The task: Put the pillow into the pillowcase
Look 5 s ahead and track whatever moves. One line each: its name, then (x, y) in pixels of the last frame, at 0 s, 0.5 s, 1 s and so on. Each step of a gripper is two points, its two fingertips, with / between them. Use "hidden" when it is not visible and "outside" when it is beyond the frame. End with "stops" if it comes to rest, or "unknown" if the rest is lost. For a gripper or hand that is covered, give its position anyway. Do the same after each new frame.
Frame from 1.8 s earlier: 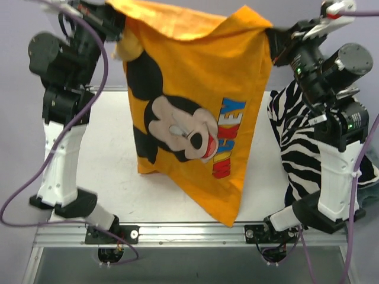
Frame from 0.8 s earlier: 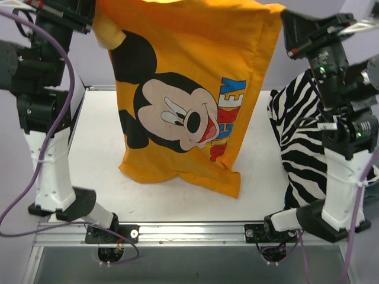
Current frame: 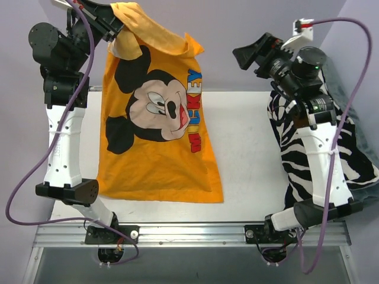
orange Mickey Mouse pillowcase: (155, 120) (153, 115) (152, 135) (159, 137) (205, 128) (224, 138) (220, 149) (214, 130) (211, 122) (208, 116) (164, 95)
robot's left gripper: (132, 4)/(132, 4) outside (138, 15)/(138, 15) (169, 32)/(169, 32) (155, 42)/(162, 46) (164, 122)/(174, 127) (192, 133)/(198, 142) (149, 131)/(160, 142) (166, 164)/(170, 176) (192, 160)/(197, 165) (123, 94)/(123, 94)
robot's right gripper: (234, 50)/(254, 56) (182, 66)/(205, 59) (147, 82)/(168, 58) (151, 70)/(153, 68) (228, 61)/(230, 59) (256, 68)/(258, 67) (244, 68)/(247, 67) (249, 60)/(252, 59) (234, 52)/(237, 51) (220, 45)/(222, 45) (193, 12)/(195, 12)

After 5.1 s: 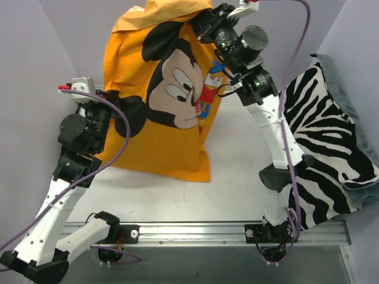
orange Mickey Mouse pillowcase: (158, 92) (133, 93) (165, 138) (197, 183) (194, 164) (189, 140) (187, 139) (189, 141) (192, 145) (192, 143) (188, 136)
robot's left gripper: (116, 87)/(116, 87) (121, 79)/(121, 79) (207, 192)/(208, 194) (175, 158)/(190, 168) (168, 176)/(179, 175) (150, 126)/(165, 124) (183, 159)/(196, 166) (185, 175)/(193, 180) (184, 167)/(195, 176) (191, 169)/(205, 177) (142, 141)/(158, 141)
robot's right gripper: (188, 10)/(190, 11) (197, 42)/(203, 45) (274, 83)/(297, 96) (231, 131)/(242, 134) (228, 172)/(237, 174) (187, 157)/(196, 158) (226, 169)/(235, 174) (232, 201)/(235, 202) (236, 173)/(244, 178) (231, 169)/(237, 173) (224, 142)/(229, 145)

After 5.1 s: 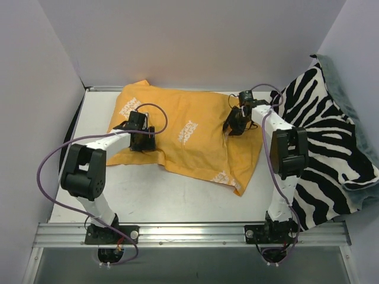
orange Mickey Mouse pillowcase: (187, 134) (178, 142) (178, 141) (180, 135) (181, 126) (193, 119) (171, 115) (194, 164) (192, 156) (191, 151) (192, 148)
robot's left gripper: (142, 150)/(154, 150) (129, 170)/(147, 166) (105, 192)/(123, 179) (105, 187)/(112, 177) (115, 150)/(115, 150) (131, 133)/(131, 133) (84, 50)/(84, 50) (103, 89)/(103, 89) (108, 109)/(119, 93) (126, 156)/(140, 144) (105, 180)/(117, 164)
robot's right gripper: (224, 130)/(230, 134) (237, 141)/(255, 153) (234, 171)/(253, 183) (232, 175)/(234, 176) (246, 137)/(247, 138) (251, 127)/(253, 128) (297, 94)/(298, 96) (274, 102)/(276, 104) (253, 75)/(269, 91) (221, 150)/(241, 160) (230, 167)/(250, 177)

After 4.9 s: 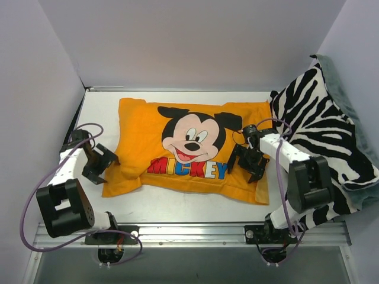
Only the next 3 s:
orange Mickey Mouse pillowcase: (192, 149) (193, 140) (193, 139) (193, 139) (193, 139) (186, 140) (184, 141)
robot's left gripper: (107, 180)/(119, 164) (112, 176)/(112, 176) (109, 176)/(114, 163) (113, 168)/(114, 155) (108, 158)/(108, 158) (87, 156)/(89, 146) (121, 124)/(133, 112)
robot's right gripper: (229, 171)/(250, 181) (232, 155)/(252, 165) (233, 156)/(253, 164) (234, 156)/(254, 164) (234, 156)/(254, 164) (238, 155)/(258, 164) (225, 144)/(245, 151)

